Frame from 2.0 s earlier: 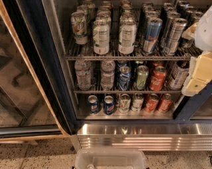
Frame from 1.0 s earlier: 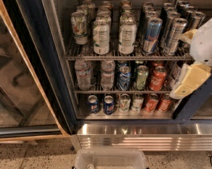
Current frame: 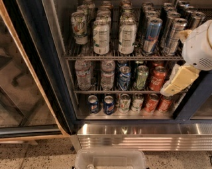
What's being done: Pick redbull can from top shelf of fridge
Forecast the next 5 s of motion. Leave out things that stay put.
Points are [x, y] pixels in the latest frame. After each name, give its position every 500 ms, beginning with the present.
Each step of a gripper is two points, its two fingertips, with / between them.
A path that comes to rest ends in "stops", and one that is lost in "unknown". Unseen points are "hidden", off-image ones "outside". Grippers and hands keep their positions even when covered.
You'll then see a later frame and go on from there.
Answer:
white robot gripper with yellow fingers: [162, 93]/[177, 35] [155, 94]/[179, 39] [146, 94]/[179, 45] [143, 90]/[178, 43] [140, 88]/[177, 43] [136, 81]/[179, 40] [132, 68]/[182, 35] [126, 65]/[177, 35] [124, 64]/[176, 34] [124, 62]/[174, 36] [129, 58]/[177, 42]

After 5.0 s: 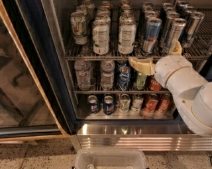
white robot gripper with yellow fingers: [129, 58]/[177, 42] [124, 55]/[172, 36] [122, 55]/[173, 36] [122, 53]/[170, 35] [123, 50]/[169, 34] [126, 48]/[167, 33] [128, 47]/[167, 34] [129, 47]/[167, 34] [131, 44]/[165, 33] [134, 40]/[162, 32] [135, 39]/[161, 31]

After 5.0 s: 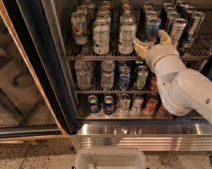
blue and silver Red Bull can: [151, 36] [152, 36] [152, 36] [152, 36] [152, 36] [152, 35] [151, 35] [152, 35] [154, 34] [157, 33] [160, 32]
white robot gripper with yellow fingers: [135, 39]/[161, 31] [136, 38]/[162, 31] [137, 38]/[162, 32] [138, 36]/[162, 31] [138, 35]/[162, 30] [140, 34]/[162, 30] [142, 34]/[160, 31] [143, 34]/[162, 31] [145, 33]/[164, 30] [147, 31]/[167, 29] [150, 28]/[170, 27]

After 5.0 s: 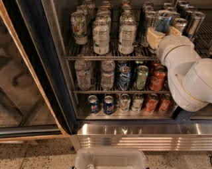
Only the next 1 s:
blue and silver Red Bull can: [160, 32] [163, 31] [166, 30]
white robot gripper with yellow fingers: [150, 28]/[170, 27] [152, 27]/[173, 27] [155, 26]/[178, 26]

